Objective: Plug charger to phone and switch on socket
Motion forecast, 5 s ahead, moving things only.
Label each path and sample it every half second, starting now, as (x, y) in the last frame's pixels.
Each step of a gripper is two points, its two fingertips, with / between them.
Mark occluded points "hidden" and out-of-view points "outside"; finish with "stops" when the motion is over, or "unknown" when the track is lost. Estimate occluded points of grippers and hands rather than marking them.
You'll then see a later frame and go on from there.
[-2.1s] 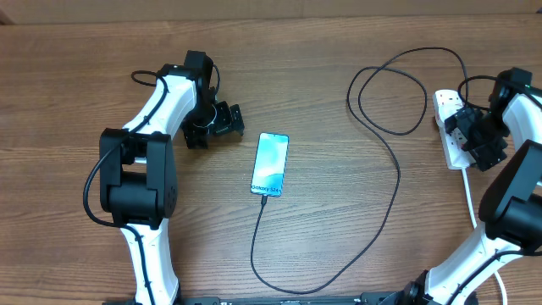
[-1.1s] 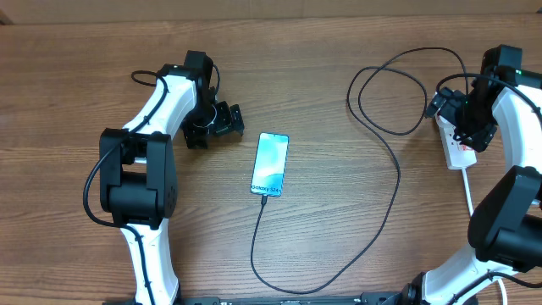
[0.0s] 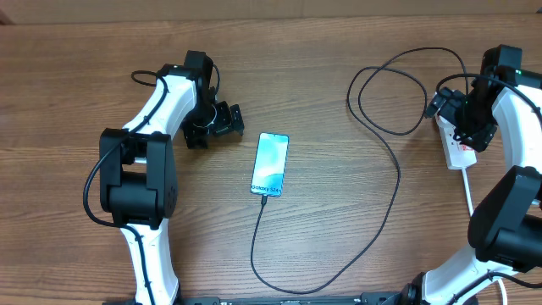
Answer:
robot's left gripper: (208, 146)/(241, 133) (210, 133)/(245, 120) (199, 100)/(240, 88) (181, 130)/(226, 121) (192, 148)/(232, 141) (192, 157)/(229, 152) (174, 171)/(212, 166) (169, 187)/(205, 182) (163, 181)/(202, 179) stops

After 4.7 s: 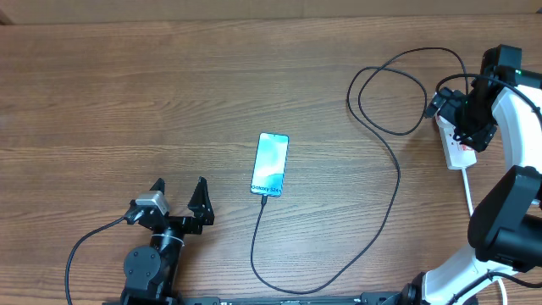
robot's right gripper: (428, 116)/(462, 140) (428, 116)/(462, 140) (428, 116)/(462, 140) (428, 116)/(462, 140) (428, 116)/(462, 140) (422, 114)/(457, 137) (362, 97)/(405, 109) (335, 107)/(381, 109) (342, 127)/(389, 128) (344, 119)/(391, 119) (346, 142)/(391, 139)

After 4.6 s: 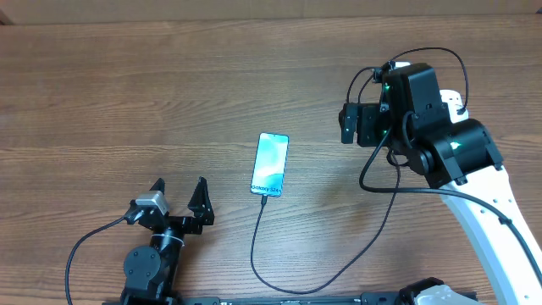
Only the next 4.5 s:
robot's right gripper: (343, 117)/(390, 117) (347, 152)/(391, 148) (361, 179)/(401, 176) (359, 179)/(397, 173) (363, 179)/(402, 171) (366, 178)/(406, 169) stops

